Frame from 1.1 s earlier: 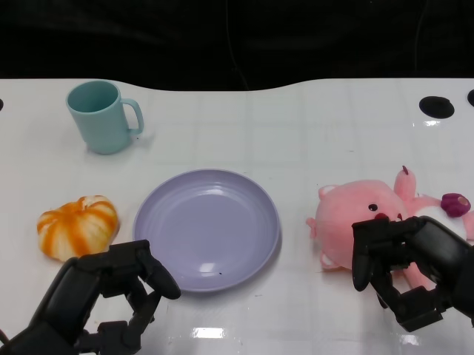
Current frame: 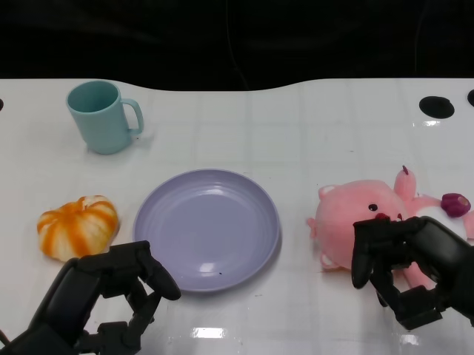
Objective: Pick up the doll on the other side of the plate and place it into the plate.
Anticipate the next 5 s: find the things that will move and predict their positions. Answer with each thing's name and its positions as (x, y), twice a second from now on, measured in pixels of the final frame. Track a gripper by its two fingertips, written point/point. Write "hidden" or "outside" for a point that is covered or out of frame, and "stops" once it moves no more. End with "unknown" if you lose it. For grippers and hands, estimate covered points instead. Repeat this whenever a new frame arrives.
pink plush doll: (391, 227) (391, 227) (391, 227) (391, 227) (390, 224) (384, 216) (381, 212) (377, 203) (370, 188) (350, 172) (287, 168)
left gripper: (157, 294)/(177, 297) (157, 293)/(177, 297) (158, 291)/(178, 295) (158, 293)/(178, 296) (159, 295)/(179, 299) (160, 295)/(181, 300) (162, 295)/(183, 300) (162, 295)/(183, 299) (163, 294)/(183, 298) (164, 295)/(185, 299) (169, 296)/(190, 299)
right gripper: (372, 275)/(358, 287) (364, 261)/(339, 217) (381, 254)/(363, 151) (382, 260)/(358, 164) (378, 250)/(355, 173) (363, 227)/(348, 168) (352, 204)/(342, 167) (348, 196)/(339, 162) (343, 198)/(334, 147) (326, 194)/(315, 132) (269, 190)/(248, 129)

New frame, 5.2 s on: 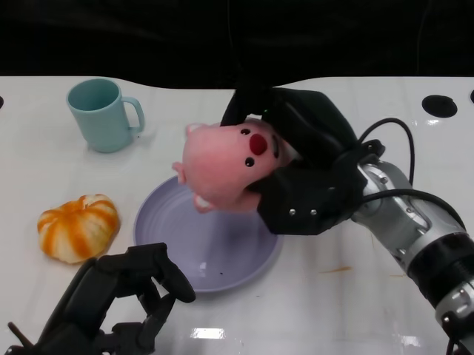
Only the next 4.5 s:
pink plush doll: (262, 166) (232, 181) (208, 193) stops
left gripper: (171, 296)/(192, 300) (174, 297)/(195, 302) (176, 299)/(198, 305) (176, 299)/(198, 305) (177, 298)/(198, 304) (174, 297)/(196, 301) (171, 295)/(192, 299) (167, 294)/(188, 298) (164, 293)/(184, 296) (161, 292)/(181, 296)
right gripper: (246, 188)/(221, 127) (219, 203)/(187, 139) (196, 214)/(159, 145) (195, 209)/(158, 129) (226, 221)/(185, 128) (279, 234)/(248, 180) (327, 245)/(305, 233) (345, 258)/(326, 254) (362, 270)/(347, 275) (373, 278)/(359, 288)

